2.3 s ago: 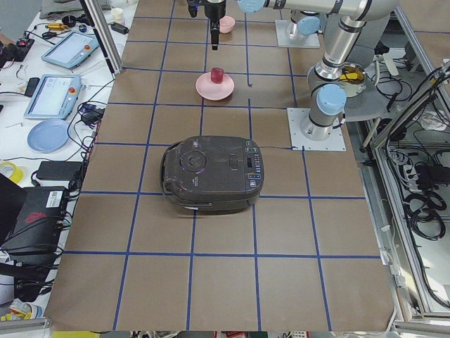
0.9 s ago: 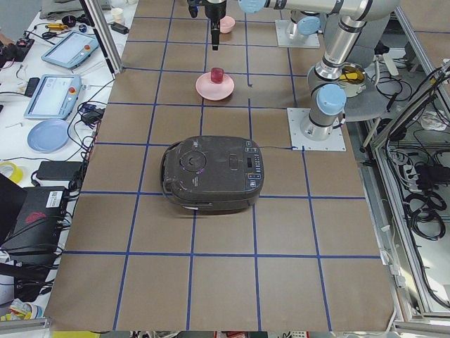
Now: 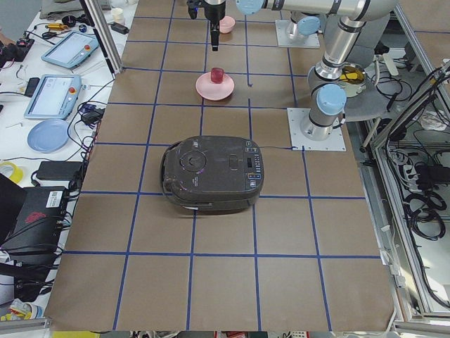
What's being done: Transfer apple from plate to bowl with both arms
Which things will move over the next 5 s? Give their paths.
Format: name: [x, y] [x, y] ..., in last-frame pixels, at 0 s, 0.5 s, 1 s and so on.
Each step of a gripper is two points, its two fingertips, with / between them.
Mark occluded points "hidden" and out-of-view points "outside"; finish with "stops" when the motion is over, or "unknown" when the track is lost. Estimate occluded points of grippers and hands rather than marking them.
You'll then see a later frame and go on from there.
red apple: [217, 75] [217, 75] [217, 75] [217, 75] [213, 70] [209, 64] [205, 59] [202, 53] [205, 48] [210, 43] [214, 40]
small pink bowl: [226, 25] hidden hidden hidden hidden hidden hidden hidden hidden hidden [224, 45]
left gripper: [214, 51]/[215, 45] [214, 60]/[215, 54] [214, 69]/[215, 63] [213, 77]/[214, 71] [211, 73]/[211, 67] [208, 69]/[209, 63] [205, 63]/[206, 57] [203, 56]/[203, 51] [207, 52]/[206, 46] [213, 47]/[212, 42] [219, 44]/[217, 38]
right gripper: outside outside outside [225, 25]/[225, 20] [225, 24]/[225, 21] [225, 23]/[225, 21] [225, 23]/[225, 21] [224, 23]/[224, 20] [224, 27]/[224, 25] [224, 34]/[224, 32] [224, 40]/[224, 38]

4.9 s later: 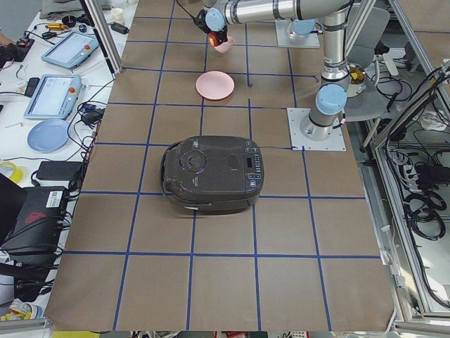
red apple: [214, 39] [214, 40] [215, 41] [219, 45] [222, 48] [222, 50] stops
small pink bowl: [224, 44] [224, 50] stops
left gripper: [219, 44]/[217, 38] [219, 44]/[218, 38] [220, 45]/[219, 40] [223, 49]/[222, 43] [225, 51]/[224, 46] [224, 50]/[223, 45] [222, 50]/[221, 44] [222, 42]/[223, 37] [222, 34]/[224, 29] [216, 40]/[218, 35] [212, 46]/[212, 40]
right gripper: [224, 39]/[224, 37] [224, 44]/[224, 42] [224, 47]/[224, 44] [224, 42]/[224, 38] [223, 36]/[223, 32] [223, 29]/[223, 25] [222, 22]/[222, 17] outside outside outside outside

